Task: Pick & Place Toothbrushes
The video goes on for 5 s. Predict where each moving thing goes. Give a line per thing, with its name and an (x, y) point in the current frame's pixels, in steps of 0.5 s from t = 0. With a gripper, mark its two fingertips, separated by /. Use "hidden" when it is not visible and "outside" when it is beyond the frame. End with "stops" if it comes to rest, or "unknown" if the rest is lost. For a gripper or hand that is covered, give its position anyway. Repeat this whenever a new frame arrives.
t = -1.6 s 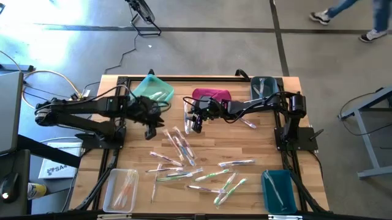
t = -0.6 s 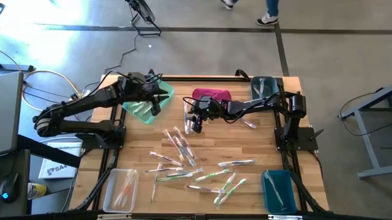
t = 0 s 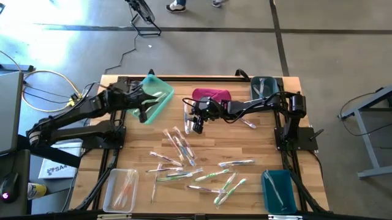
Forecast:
robot's left gripper: (157, 98)/(158, 102) (149, 97)/(150, 101) (153, 102)/(154, 106) (155, 106)/(156, 109) stops
robot's right gripper: (188, 119)/(190, 115) (188, 119)/(190, 115) (189, 119)/(190, 115) (211, 116)/(214, 112) (225, 117)/(228, 113) (240, 119)/(243, 115) (234, 114)/(237, 111) (231, 114)/(234, 111) (229, 114)/(232, 111) stops

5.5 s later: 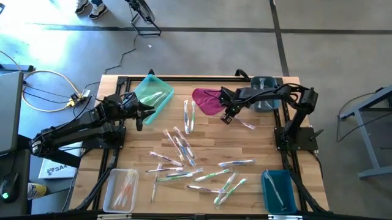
wrapped purple toothbrush: (241, 122) (242, 121) (242, 120) (244, 132) (250, 152) (261, 170) (272, 184) (277, 192) (278, 194) (275, 191) (274, 190)
robot's right gripper: (231, 113)/(231, 113) (230, 108)/(230, 108) (230, 104)/(230, 103) (234, 117)/(234, 116) (239, 132)/(239, 131) (247, 149)/(248, 148) (255, 158)/(256, 158) (260, 166)/(260, 166) (264, 172)/(264, 172) (264, 176)/(267, 172) (261, 169)/(264, 165)

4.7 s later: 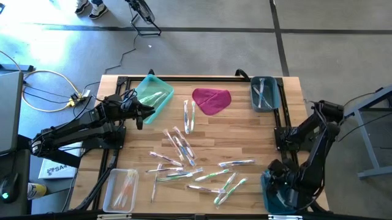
robot's right gripper: (265, 175)/(269, 171) (262, 168)/(265, 165) (248, 151)/(251, 147) (224, 128)/(227, 124) (207, 124)/(208, 120) (198, 123)/(199, 119) (188, 124)/(190, 121) (188, 125)/(189, 122) (188, 126)/(189, 122) (186, 121)/(188, 118) (187, 112)/(190, 109)

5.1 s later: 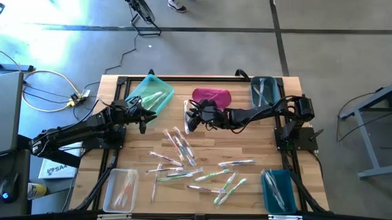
robot's right gripper: (187, 112)/(190, 109) (189, 110)/(192, 108) (191, 110)/(195, 108) (178, 123)/(180, 121) (181, 122)/(182, 121) (186, 119)/(187, 118) (186, 117)/(187, 116) (183, 118)/(186, 116) (185, 121)/(188, 119) (185, 125)/(188, 123) (185, 124)/(186, 123)

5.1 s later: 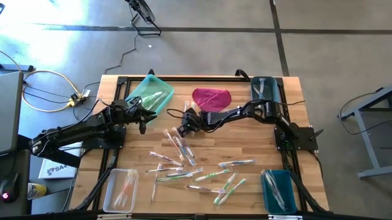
wrapped blue toothbrush: (190, 119) (191, 119) (202, 123) (206, 125) (209, 127) (209, 128) (208, 129) (208, 127) stops
robot's right gripper: (186, 124)/(186, 124) (187, 124)/(187, 124) (204, 125)/(204, 125) (213, 130)/(213, 130) (210, 130)/(211, 127) (203, 126)/(205, 121) (205, 128)/(207, 124) (205, 129)/(207, 126) stops

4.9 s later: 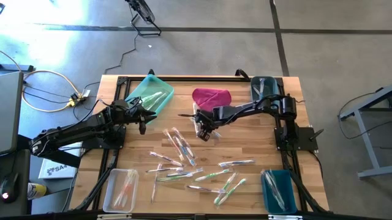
wrapped blue toothbrush: (207, 126) (209, 124) (214, 125) (217, 115) (236, 99) (254, 88) (261, 86) (260, 86) (258, 88) stops
robot's right gripper: (206, 128)/(206, 128) (209, 124)/(209, 124) (215, 123)/(216, 123) (219, 116)/(219, 116) (238, 95)/(239, 95) (255, 77)/(256, 77) (260, 82)/(260, 82) (258, 87)/(259, 87) (256, 88)/(261, 88) (250, 95)/(253, 94) (224, 107)/(226, 106)

